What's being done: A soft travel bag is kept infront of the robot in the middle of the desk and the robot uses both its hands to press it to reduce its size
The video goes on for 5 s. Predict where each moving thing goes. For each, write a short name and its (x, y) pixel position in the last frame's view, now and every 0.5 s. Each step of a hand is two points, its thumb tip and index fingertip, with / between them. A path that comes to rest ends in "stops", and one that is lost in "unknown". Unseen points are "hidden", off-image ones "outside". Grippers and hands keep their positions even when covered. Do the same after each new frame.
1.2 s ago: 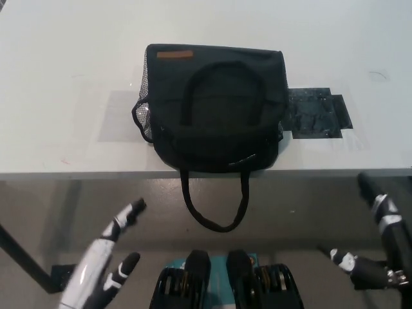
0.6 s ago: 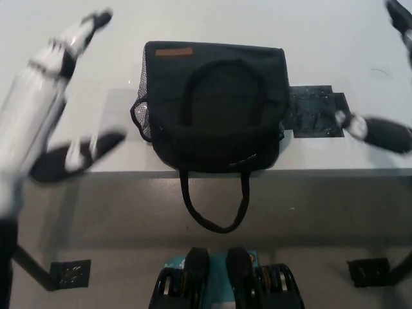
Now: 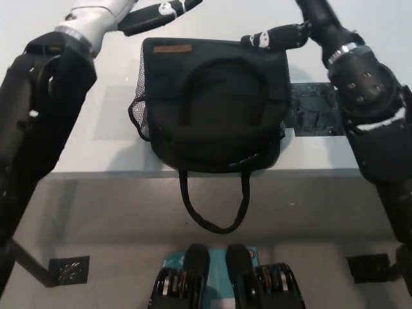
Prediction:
black soft travel bag: (214, 107) (214, 107) (214, 107) (214, 107) (214, 109) (214, 117) (222, 139) (225, 149) (225, 144) (225, 135) (224, 131)
left robot hand: (201, 0)/(174, 0) (212, 19)/(191, 0) (220, 32)/(195, 0) (215, 39)/(186, 3) (213, 55)/(182, 18) (221, 86)/(192, 51) (229, 124)/(196, 92) (231, 135)/(200, 102) (229, 127)/(200, 92) (220, 68)/(190, 47) (201, 6)/(166, 0)
right robot hand: (243, 41)/(274, 0) (243, 54)/(265, 0) (248, 63)/(268, 0) (243, 54)/(263, 0) (228, 55)/(245, 9) (212, 91)/(223, 35) (220, 127)/(236, 73) (223, 137)/(243, 82) (223, 129)/(244, 73) (225, 70)/(255, 36) (239, 4)/(286, 0)

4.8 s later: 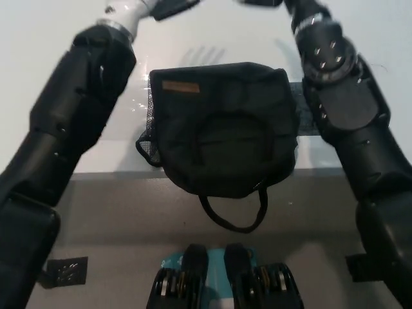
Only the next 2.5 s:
left robot hand: (209, 0)/(174, 0) (189, 16)/(153, 0) (164, 144)/(147, 89) (134, 261)/(140, 208) (135, 262)/(138, 237) (133, 260)/(136, 237)
right robot hand: (229, 0)/(270, 0) (254, 10)/(309, 0) (289, 107)/(349, 41) (310, 254)/(358, 178) (297, 279)/(335, 220) (297, 271)/(335, 212)

